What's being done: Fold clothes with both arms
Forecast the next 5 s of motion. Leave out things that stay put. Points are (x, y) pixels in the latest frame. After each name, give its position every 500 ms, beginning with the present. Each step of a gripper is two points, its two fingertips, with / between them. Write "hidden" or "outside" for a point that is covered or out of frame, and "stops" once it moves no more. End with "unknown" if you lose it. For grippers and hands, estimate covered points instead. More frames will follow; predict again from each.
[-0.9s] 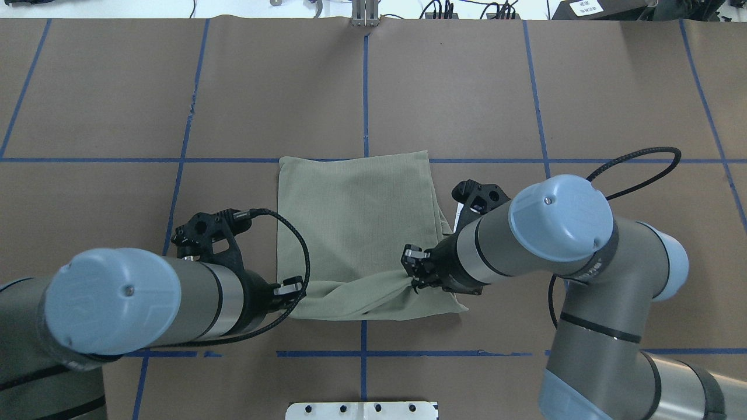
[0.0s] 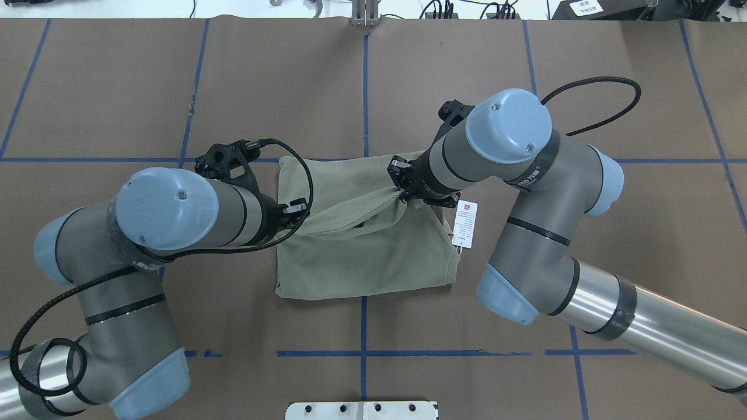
olive green shirt with tag: (364, 230) (363, 222) (362, 215) stops
robot's left gripper: (291, 221)/(293, 220) (292, 185)/(294, 184) (276, 148)/(295, 139) (254, 137)/(295, 120) (198, 125)/(244, 117) (76, 72)/(131, 80) outside outside outside outside outside
robot's right gripper: (403, 192)/(405, 193) (402, 176)/(403, 177) (397, 144)/(412, 154) (381, 125)/(419, 151) (398, 134)/(443, 152) (542, 105)/(596, 106) outside outside outside outside outside

